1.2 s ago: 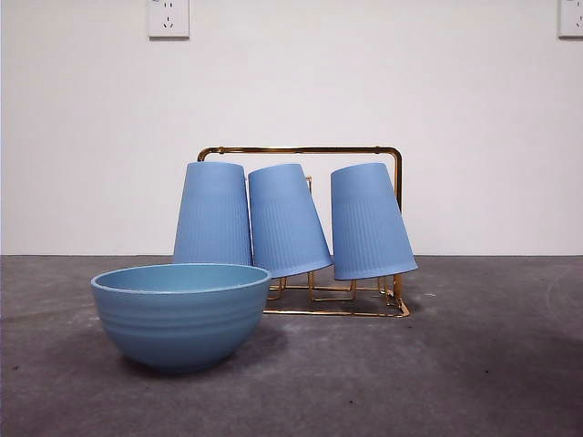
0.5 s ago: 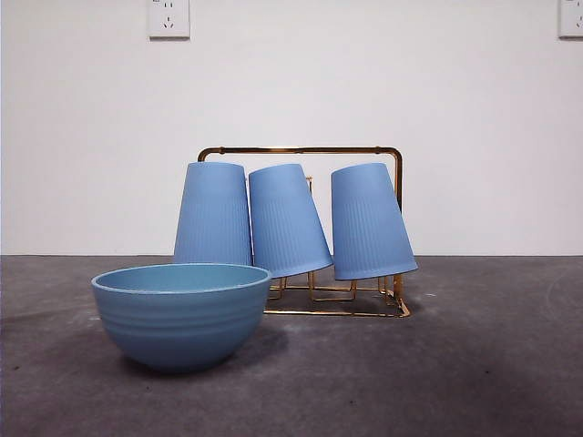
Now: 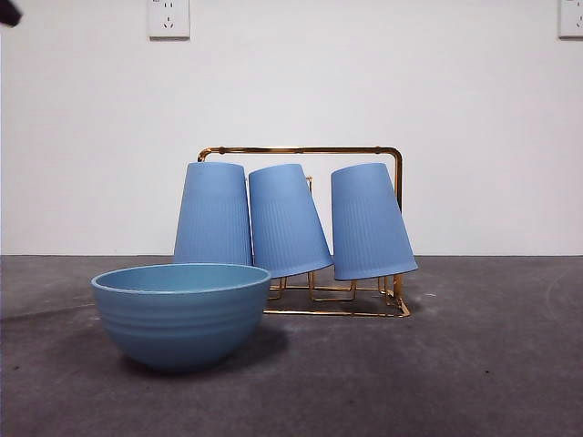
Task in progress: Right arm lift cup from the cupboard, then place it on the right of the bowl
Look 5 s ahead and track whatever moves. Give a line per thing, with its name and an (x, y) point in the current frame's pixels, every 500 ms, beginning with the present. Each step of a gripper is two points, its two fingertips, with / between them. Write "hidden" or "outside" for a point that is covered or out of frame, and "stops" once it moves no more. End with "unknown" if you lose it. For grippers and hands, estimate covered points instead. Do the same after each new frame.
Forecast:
blue ribbed cup: (370, 223) (370, 223) (370, 223) (370, 223) (370, 223) (370, 223) (370, 223) (370, 218) (364, 181) (378, 113) (405, 92)
left gripper: (59, 0)/(21, 17) (96, 0)/(57, 1) (82, 0)/(42, 34) (86, 0)/(46, 40) (82, 0)/(42, 50) (76, 0)/(34, 62) (76, 0)/(35, 62) (77, 0)/(36, 62) (77, 0)/(36, 62) (78, 0)/(36, 63) (102, 6)/(56, 86)
right gripper: outside outside outside (571, 19)/(581, 77) (457, 66)/(499, 107) (319, 123)/(399, 144) (329, 176)/(403, 179) (338, 184)/(395, 182) (336, 146)/(393, 148) (353, 69)/(415, 78) (385, 33)/(456, 53)

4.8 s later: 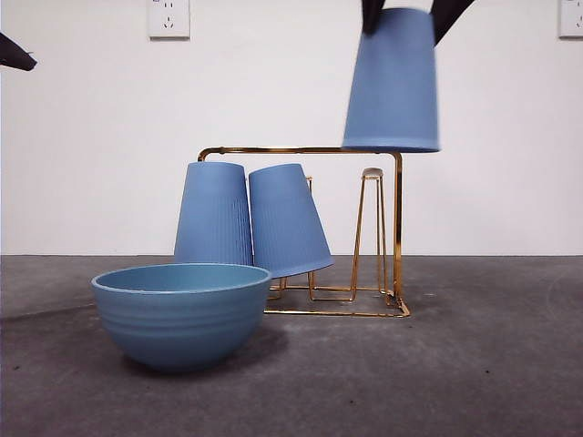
blue ribbed cup: (394, 84) (416, 102) (361, 142) (313, 164) (275, 157) (263, 151) (319, 160) (323, 230) (330, 266) (339, 279) (339, 279)
left gripper: (79, 0)/(36, 64) (131, 14)/(81, 113) (209, 42)/(181, 171) (250, 47)/(235, 180) (266, 79)/(261, 130) (275, 99)/(272, 108) (335, 113)/(330, 122) (367, 209)/(358, 211) (383, 267)/(351, 261) (429, 233)/(355, 229) (455, 161)/(363, 166)
right gripper: (368, 35)/(435, 46) (406, 33)/(481, 63) (385, 69)/(430, 137) (346, 97)/(380, 172) (322, 98)/(346, 180) (316, 63)/(353, 185) (435, 32)/(515, 138) outside outside outside outside

